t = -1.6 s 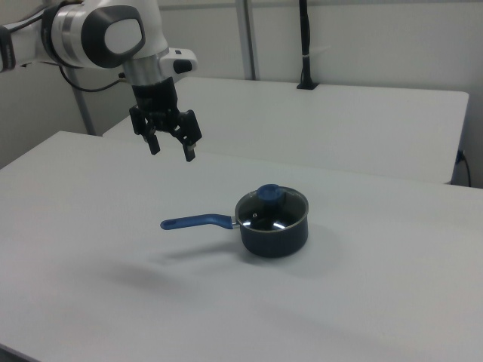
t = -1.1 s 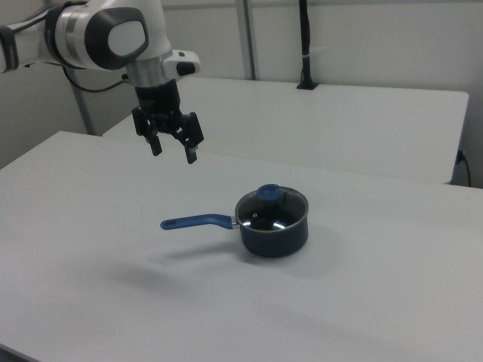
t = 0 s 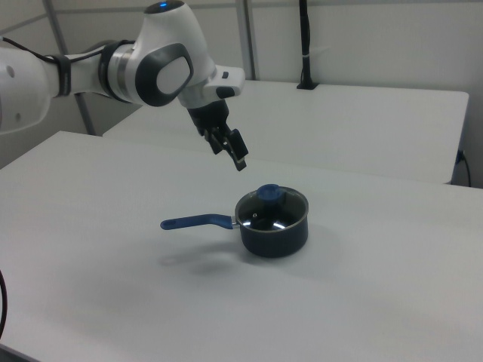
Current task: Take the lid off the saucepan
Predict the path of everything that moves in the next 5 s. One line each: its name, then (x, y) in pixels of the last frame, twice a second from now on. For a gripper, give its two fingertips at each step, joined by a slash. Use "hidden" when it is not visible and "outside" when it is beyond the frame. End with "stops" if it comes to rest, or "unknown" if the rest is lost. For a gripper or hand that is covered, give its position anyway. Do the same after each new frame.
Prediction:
gripper: (240, 167)/(218, 152) (262, 191)/(246, 172) (280, 208)/(266, 187) (281, 208)/(269, 186) (279, 207)/(266, 186) (281, 196)/(268, 175) (284, 189)/(259, 175) (278, 193)/(253, 180) (277, 198)/(252, 186) (276, 197)/(255, 187) (277, 197)/(259, 188)

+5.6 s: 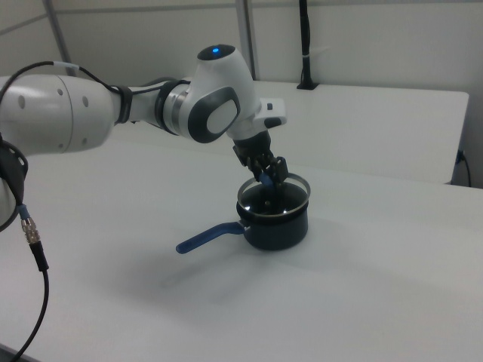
glass lid with blue knob: (274, 194) (249, 173) (214, 162) (174, 173) (158, 204) (142, 235) (138, 250) (136, 262) (137, 265) stops
gripper: (279, 189)/(261, 180) (271, 168)/(252, 160) (213, 152)/(194, 146) (177, 161)/(157, 156) (154, 194)/(133, 190) (148, 226)/(126, 223) (145, 236)/(123, 234) (143, 252)/(121, 250) (142, 258)/(120, 257) (144, 258)/(118, 257) (151, 236)/(119, 235)

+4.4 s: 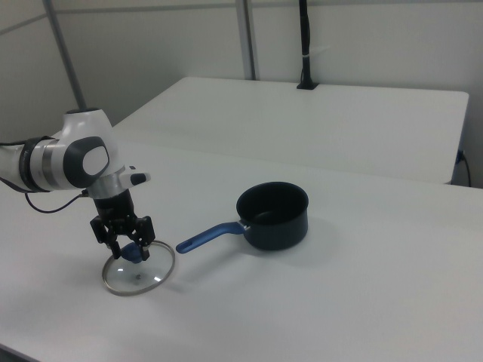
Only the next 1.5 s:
gripper: (143, 258)/(119, 257) (149, 246)/(117, 245) (158, 205)/(127, 202) (170, 176)/(139, 171)

